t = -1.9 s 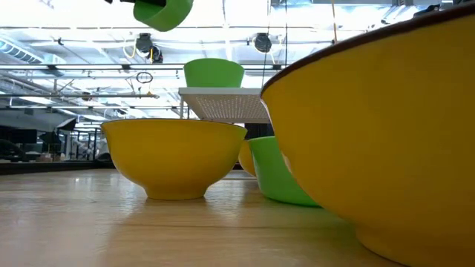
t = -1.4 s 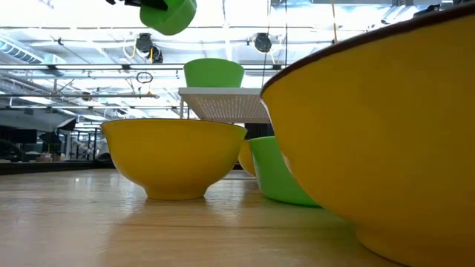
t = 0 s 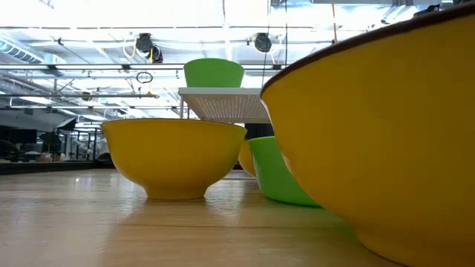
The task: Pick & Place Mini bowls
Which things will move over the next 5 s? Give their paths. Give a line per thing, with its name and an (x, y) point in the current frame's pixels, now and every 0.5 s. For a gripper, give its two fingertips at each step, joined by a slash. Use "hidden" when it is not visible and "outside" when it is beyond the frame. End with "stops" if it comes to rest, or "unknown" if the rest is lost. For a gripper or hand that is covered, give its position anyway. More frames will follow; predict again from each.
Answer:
small green bowl: hidden hidden (220, 4) (209, 16) (207, 35) (212, 44) (210, 56) (210, 65) (212, 70) stops
robot's left gripper: outside outside (214, 14)/(216, 12) (202, 34)/(203, 33) (199, 50)/(200, 49) (208, 63)/(209, 61) (202, 68)/(203, 66) (202, 69)/(204, 68) (206, 70)/(212, 63) (212, 58)/(217, 54) (215, 64)/(215, 64)

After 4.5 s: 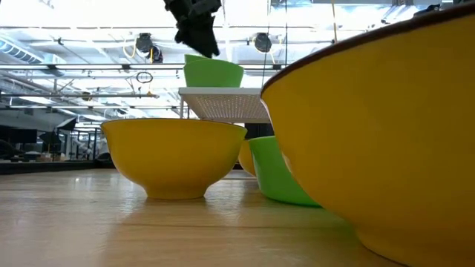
robot's left gripper: (212, 58)/(217, 54) (215, 64)/(215, 64) (217, 90)/(217, 90) (216, 85)/(216, 85) (213, 39)/(213, 38) (185, 37)/(185, 37) (150, 38)/(150, 38) (141, 18)/(140, 17) (136, 43)/(136, 42) (115, 26)/(114, 24) (117, 40)/(117, 39)
robot's right gripper: (355, 68)/(355, 68) (355, 68)/(355, 68) (355, 68)/(355, 68) (355, 68)/(355, 68) (355, 69)/(355, 69) (355, 69)/(355, 69) (355, 69)/(355, 69) (355, 69)/(355, 69) (355, 64)/(355, 64) (355, 62)/(355, 62) outside

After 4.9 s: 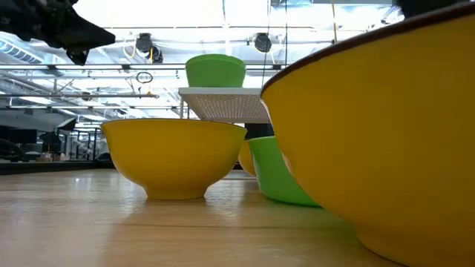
small green bowl: (303, 170) (303, 170) (303, 170) (303, 170) (303, 170) (303, 170) (304, 170) (307, 170) (314, 170) (327, 170) (338, 167)
robot's left gripper: (117, 39)/(116, 38) (118, 42)/(117, 41) (118, 54)/(117, 53) (117, 61)/(117, 60) (119, 60)/(119, 60) (119, 61)/(119, 60) (118, 65)/(117, 64) stops
robot's right gripper: outside outside outside (298, 1)/(304, 27) (355, 84)/(358, 96) (354, 137)/(358, 143) (357, 153)/(360, 159) (351, 154)/(353, 158) stops

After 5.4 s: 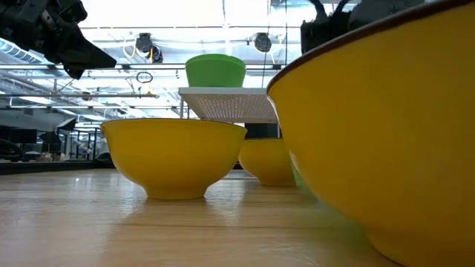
small green bowl: (335, 158) hidden hidden (259, 57) (223, 13) (227, 3) (233, 11) (231, 11) (226, 9) stops
robot's left gripper: (118, 64)/(117, 64) (118, 65)/(117, 64) (118, 65)/(117, 64) (118, 65)/(117, 64) (118, 65)/(117, 64) (130, 51)/(130, 50) (161, 19)/(160, 18) outside (169, 1)/outside outside (187, 5)/(202, 4)
robot's right gripper: (344, 142)/(344, 142) (336, 95)/(336, 95) (320, 88)/(320, 88) (275, 53)/(275, 53) outside outside outside outside outside outside outside

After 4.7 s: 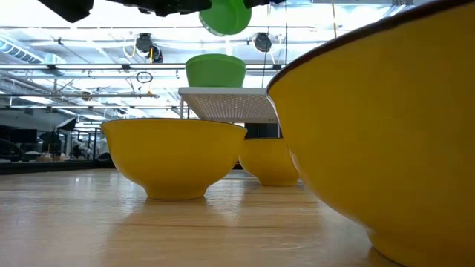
small green bowl: (226, 10) (224, 10) (223, 8) (220, 7) (216, 7) (209, 11) (200, 1) (197, 0) (204, 1) (209, 9) (215, 16)
robot's left gripper: (194, 2)/(209, 2) (188, 4)/(199, 4) (196, 2)/(196, 2) (195, 4)/(201, 3) (195, 5)/(196, 5) (187, 3)/(187, 3) outside outside outside outside (208, 15)/(208, 15)
robot's right gripper: outside outside outside outside outside (234, 11)/(241, 9) (239, 26)/(245, 26) (285, 1)/(285, 6) outside/(320, 1) outside outside

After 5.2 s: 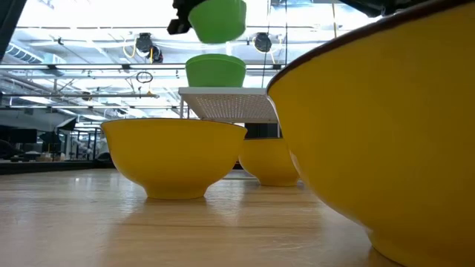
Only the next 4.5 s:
small green bowl: (217, 19) (217, 41) (215, 45) (212, 58) (211, 64) stops
robot's left gripper: (208, 36)/(208, 36) (205, 55)/(205, 55) (205, 58)/(206, 58) (199, 72)/(200, 72) (203, 74)/(206, 71) (207, 64)/(210, 61) (218, 38)/(221, 34) outside outside outside

